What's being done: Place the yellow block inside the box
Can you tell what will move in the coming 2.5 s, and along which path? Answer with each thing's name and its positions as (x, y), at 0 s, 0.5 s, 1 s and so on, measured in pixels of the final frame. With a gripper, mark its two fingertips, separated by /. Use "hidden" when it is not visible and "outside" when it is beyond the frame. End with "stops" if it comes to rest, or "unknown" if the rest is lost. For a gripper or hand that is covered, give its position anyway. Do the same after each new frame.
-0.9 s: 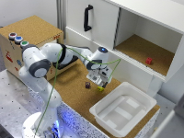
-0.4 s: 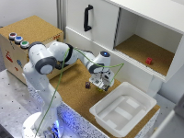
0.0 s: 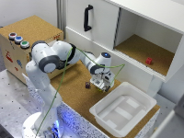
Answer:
yellow block: (101, 89) (101, 89) (101, 89) (106, 87) (112, 85) (118, 96)
gripper: (106, 88)/(98, 83) (104, 88)/(99, 84) (103, 86)/(100, 84) (109, 81)/(105, 79) (113, 83)/(110, 80) (118, 95)/(115, 93)

